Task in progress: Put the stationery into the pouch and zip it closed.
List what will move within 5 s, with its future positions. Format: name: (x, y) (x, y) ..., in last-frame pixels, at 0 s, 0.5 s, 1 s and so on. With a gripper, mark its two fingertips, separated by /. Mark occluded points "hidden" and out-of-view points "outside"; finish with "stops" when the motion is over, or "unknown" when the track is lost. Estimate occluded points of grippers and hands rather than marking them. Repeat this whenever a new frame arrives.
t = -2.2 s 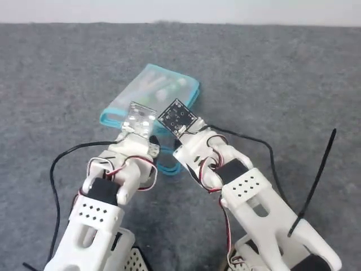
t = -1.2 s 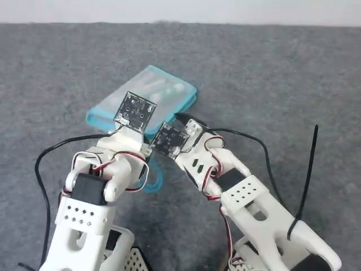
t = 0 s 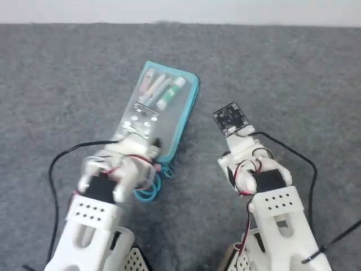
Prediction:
blue-edged mesh zipper pouch: (157, 113) (157, 113) (157, 113) (157, 113) (157, 113) (157, 113) (157, 113) (157, 113) (157, 113) (174, 89) (174, 89)
left gripper: (142, 130)/(153, 133) (119, 141)/(102, 133) (119, 149)/(105, 132) (120, 146)/(106, 130) (79, 138)/(74, 130) (7, 134)/(19, 138) outside outside outside outside (0, 134)/(2, 136)
right gripper: (223, 150)/(227, 145) (214, 156)/(219, 151) (213, 157)/(217, 152) (213, 157)/(217, 152) (195, 160)/(202, 154) (155, 167)/(169, 160) (143, 170)/(160, 167) (149, 166)/(159, 168) (148, 165)/(153, 165) (206, 117)/(216, 119) (177, 139)/(192, 138)

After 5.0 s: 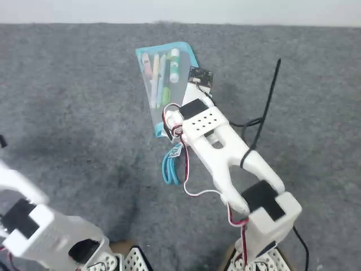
blue-edged mesh zipper pouch: (174, 89) (174, 89) (174, 88) (177, 94) (179, 100) (177, 103) (176, 111) (174, 114) (170, 112) (166, 111) (164, 110)
left gripper: (0, 134)/(2, 136) (0, 133)/(3, 135) (0, 132)/(3, 133) (53, 130)/(68, 142) (103, 128)/(130, 146) (123, 126)/(152, 136) (128, 125)/(155, 133) (127, 122)/(148, 129) (124, 118)/(135, 121) (121, 114)/(127, 116) (120, 114)/(126, 116)
right gripper: (177, 139)/(192, 138) (187, 141)/(198, 139) (197, 142)/(204, 141) (206, 133)/(213, 130) (213, 128)/(220, 123) (209, 137)/(217, 131) (206, 149)/(214, 143) (200, 160)/(211, 149) (193, 169)/(207, 149) (188, 166)/(202, 147) (185, 146)/(192, 140)

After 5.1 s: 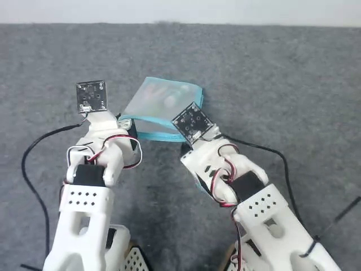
blue-edged mesh zipper pouch: (164, 110) (168, 110) (166, 109) (164, 108) (162, 105) (161, 105) (160, 105) (164, 106) (170, 109) (173, 110) (174, 111)
left gripper: (120, 114)/(126, 116) (127, 115)/(133, 117) (125, 116)/(131, 117) (123, 116)/(129, 117) (123, 115)/(129, 116) (122, 113)/(128, 115) (121, 113)/(127, 114) (123, 114)/(129, 115) (128, 115)/(134, 117) (130, 116)/(135, 119) (131, 117)/(136, 120)
right gripper: (184, 142)/(191, 139) (172, 131)/(179, 128) (168, 152)/(176, 144) (171, 152)/(188, 141) (174, 143)/(196, 131) (179, 140)/(195, 131) (179, 136)/(193, 128) (174, 135)/(186, 130) (168, 141)/(174, 137) (168, 162)/(182, 140) (176, 172)/(198, 135)

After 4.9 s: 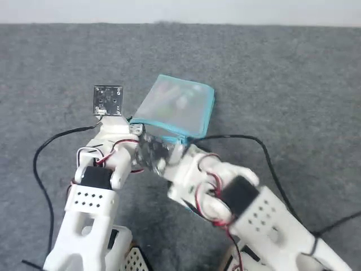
blue-edged mesh zipper pouch: (174, 111) (174, 111) (173, 110) (173, 108) (174, 98) (175, 89) (174, 92) (171, 104) (174, 105) (177, 105) (178, 106)
left gripper: (131, 117)/(136, 120) (131, 118)/(136, 120) (131, 119)/(136, 121) (131, 120)/(138, 122) (131, 123)/(147, 127) (131, 126)/(156, 131) (141, 128)/(171, 138) (153, 130)/(184, 145) (151, 128)/(165, 135) (150, 131)/(161, 136) (152, 137)/(174, 146)
right gripper: (169, 178)/(188, 142) (195, 150)/(227, 112) (195, 133)/(223, 99) (195, 124)/(216, 100) (192, 114)/(207, 99) (189, 105)/(198, 98) (186, 112)/(192, 107) (184, 126)/(190, 121) (187, 130)/(192, 125) (189, 131)/(195, 126) (190, 133)/(196, 128)

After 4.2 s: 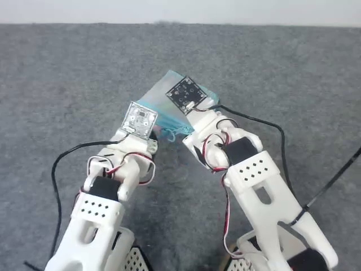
blue-edged mesh zipper pouch: (176, 105) (177, 105) (178, 106) (177, 108) (175, 111) (177, 111) (180, 115) (188, 122) (200, 129) (209, 134) (209, 134)
left gripper: (149, 128)/(153, 130) (151, 133)/(167, 140) (153, 139)/(180, 151) (153, 137)/(176, 147) (151, 131)/(160, 135) (125, 123)/(131, 124) (121, 125)/(128, 127) (132, 132)/(144, 136) (136, 133)/(162, 143) (138, 133)/(176, 147) (132, 125)/(171, 137)
right gripper: (188, 130)/(194, 125) (190, 132)/(195, 127) (191, 134)/(197, 129) (190, 137)/(196, 132) (188, 140)/(193, 135) (194, 138)/(200, 133) (217, 130)/(226, 125) (235, 128)/(249, 121) (233, 139)/(248, 131) (232, 148)/(246, 140) (233, 152)/(242, 148)

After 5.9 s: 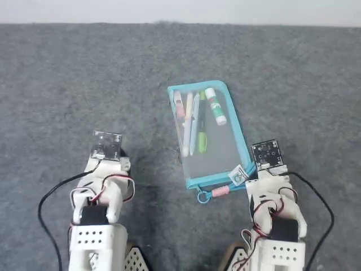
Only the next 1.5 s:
left gripper: (115, 145)/(120, 147) (110, 154)/(115, 156) stops
right gripper: (257, 173)/(262, 171) (255, 180)/(260, 178) stops

